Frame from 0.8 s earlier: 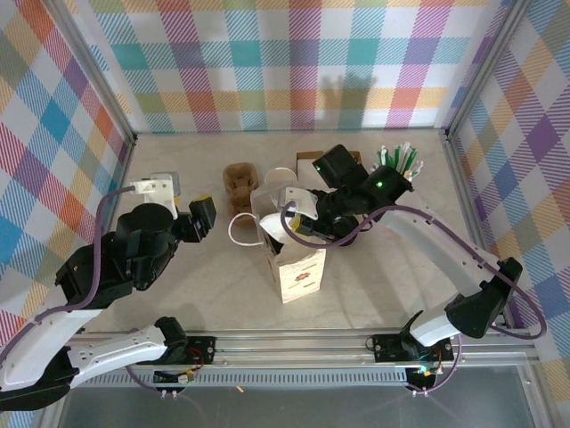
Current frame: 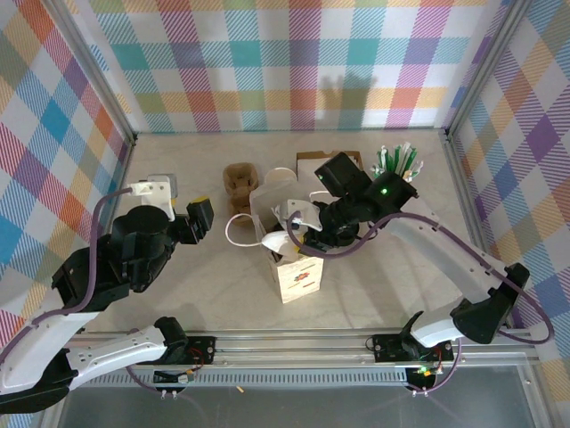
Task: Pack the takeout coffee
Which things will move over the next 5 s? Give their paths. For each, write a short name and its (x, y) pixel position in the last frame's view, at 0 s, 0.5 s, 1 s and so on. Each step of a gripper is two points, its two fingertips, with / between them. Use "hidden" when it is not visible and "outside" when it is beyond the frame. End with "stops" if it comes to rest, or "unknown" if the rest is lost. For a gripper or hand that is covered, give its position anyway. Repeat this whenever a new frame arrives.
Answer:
white paper napkin: (285, 245) (284, 245) (285, 244) (287, 243) (289, 244) (289, 245) (290, 244) (292, 242) (293, 241) stops
robot's left gripper: (175, 198)/(205, 198) (179, 197)/(209, 198) (180, 198)/(210, 199) (179, 199)/(208, 199) (178, 200)/(207, 201) (178, 200)/(207, 201) (176, 201)/(205, 201) (173, 202)/(203, 203) (176, 201)/(206, 204) (182, 195)/(213, 199) (193, 179)/(225, 184)
robot's right gripper: (296, 250)/(295, 237) (297, 249)/(296, 246) (297, 253)/(296, 239) (293, 244)/(292, 229) (297, 243)/(296, 240) (297, 255)/(296, 250) (290, 253)/(288, 237) (289, 247)/(289, 244) (287, 250)/(286, 232) (298, 246)/(299, 214) (301, 220)/(308, 189)

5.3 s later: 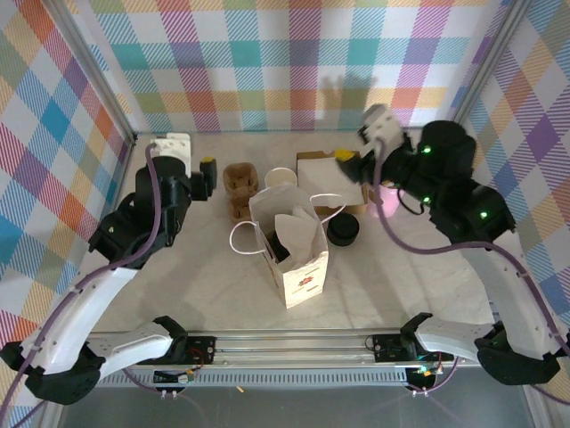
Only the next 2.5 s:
robot's left gripper: (172, 158)/(204, 159) (125, 181)/(154, 173) (137, 232)/(165, 222) (163, 230)/(189, 223) (174, 220)/(200, 215) (175, 215)/(204, 209)
robot's right gripper: (339, 149)/(364, 126) (454, 163)/(483, 172) (416, 221)/(439, 229) (391, 214)/(414, 216) (384, 212)/(409, 212) (377, 200)/(406, 201)

